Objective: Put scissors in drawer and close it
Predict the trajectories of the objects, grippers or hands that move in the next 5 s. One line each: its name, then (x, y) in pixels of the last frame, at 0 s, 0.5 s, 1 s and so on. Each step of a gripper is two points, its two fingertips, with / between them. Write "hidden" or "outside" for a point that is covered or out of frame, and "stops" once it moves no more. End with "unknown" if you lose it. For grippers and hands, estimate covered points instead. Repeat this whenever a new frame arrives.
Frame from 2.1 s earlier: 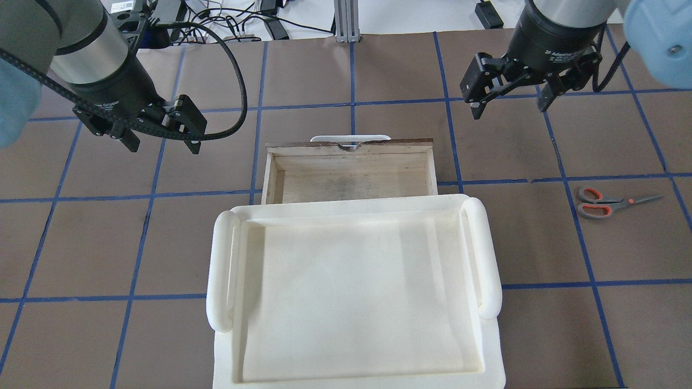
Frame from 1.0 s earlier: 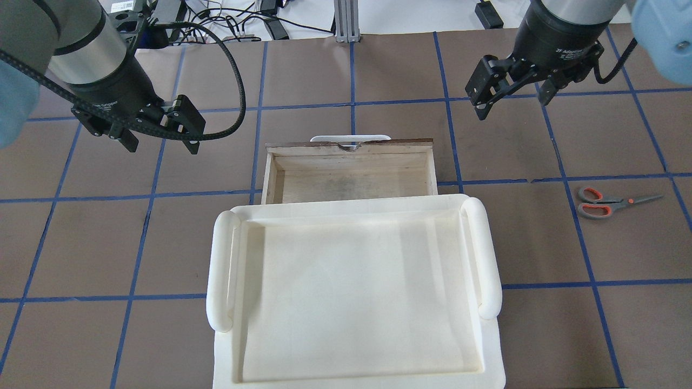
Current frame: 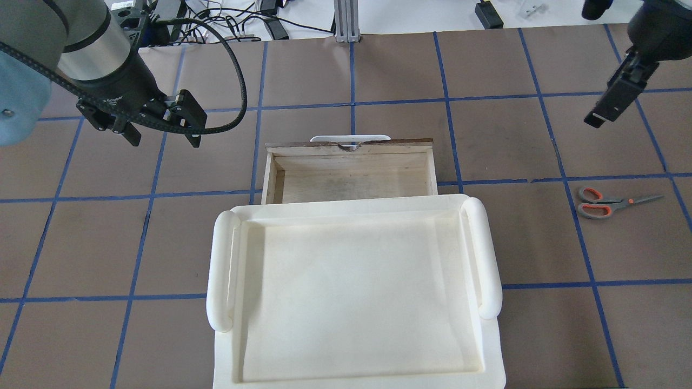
robot's right gripper: (593, 123)/(617, 84) (677, 161)/(670, 117) (664, 187)/(651, 146) (654, 197)/(637, 160) (640, 209)/(627, 172) (631, 223)/(617, 186) (629, 228)/(615, 192) (630, 231)/(615, 197) (627, 231)/(614, 201) (623, 229)/(613, 205) (625, 223)/(619, 209)

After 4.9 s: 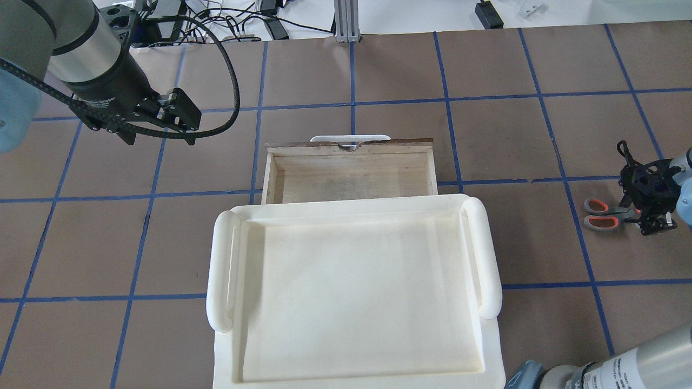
orange and grey scissors: (620, 213) (627, 207) (646, 183) (662, 129) (607, 99) (531, 83) (417, 118) (354, 155) (343, 172) (341, 185) (339, 189)
robot's right gripper: (624, 223)/(618, 209) (631, 218)/(624, 204) (652, 195)/(645, 180) (667, 141)/(660, 124) (634, 96)/(627, 78) (546, 93)/(542, 73) (424, 134)/(421, 114) (357, 168)/(353, 150) (350, 181)/(346, 165) (350, 195)/(347, 180) (346, 202)/(344, 186)

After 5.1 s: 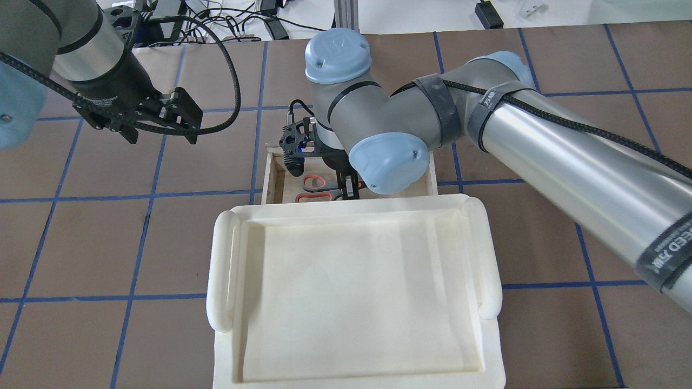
robot's left gripper: (138, 139)/(193, 140) (139, 138)/(193, 139) (138, 139)/(193, 139) (137, 139)/(192, 139) (133, 137)/(188, 136) (140, 116)/(194, 113) (174, 97)/(224, 92) (222, 97)/(267, 95) (258, 104)/(301, 102) (289, 118)/(328, 111) (305, 133)/(342, 123)
robot's right gripper: (346, 202)/(343, 187) (342, 202)/(341, 186) (342, 205)/(341, 184) (343, 204)/(341, 163) (359, 157)/(366, 111) (437, 121)/(465, 78) (463, 116)/(513, 90) (470, 107)/(528, 92) (471, 105)/(530, 92) (471, 103)/(532, 97) (470, 103)/(532, 98)

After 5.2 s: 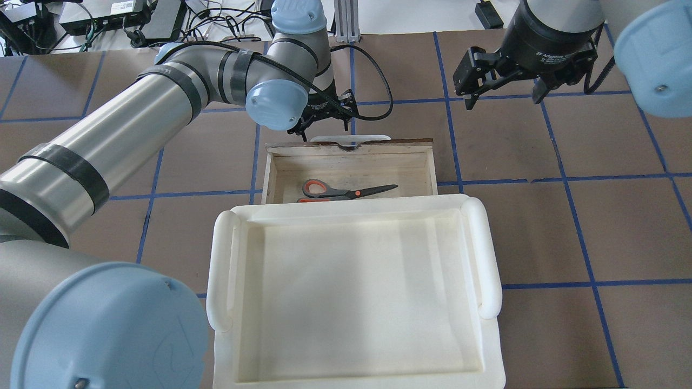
orange and grey scissors: (341, 192) (341, 192) (341, 192) (341, 194) (340, 198) (340, 204) (339, 211) hidden hidden hidden hidden
wooden drawer with white handle: (350, 176) (350, 176) (350, 176) (350, 178) (350, 182) (350, 187) (350, 193) (349, 201) (349, 211) (349, 224) (349, 236)
robot's left gripper: (306, 137)/(343, 127) (303, 144)/(342, 135) (302, 147)/(341, 138) (302, 149)/(342, 140) (300, 153)/(341, 143) (299, 157)/(340, 148) (299, 163)/(340, 154) (298, 171)/(340, 162) (297, 179)/(340, 170) (300, 189)/(343, 181) (302, 201)/(346, 194)

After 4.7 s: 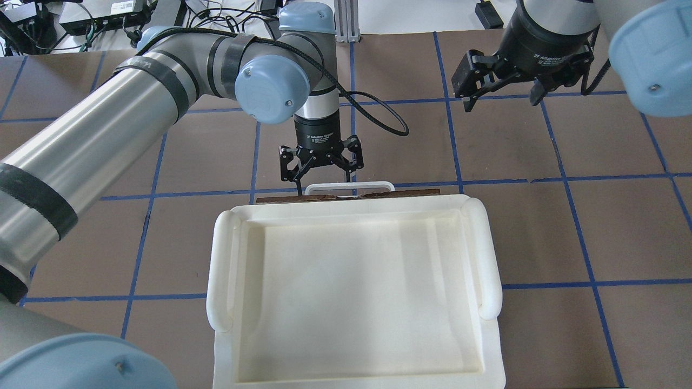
robot's left gripper: (301, 194)/(345, 186) (302, 203)/(346, 196) (300, 209)/(344, 202) (299, 213)/(344, 206) (297, 215)/(343, 208) (290, 195)/(336, 187) (265, 137)/(311, 126) (199, 91)/(248, 84) (146, 74)/(200, 70) (138, 89)/(193, 85) (133, 90)/(188, 86)

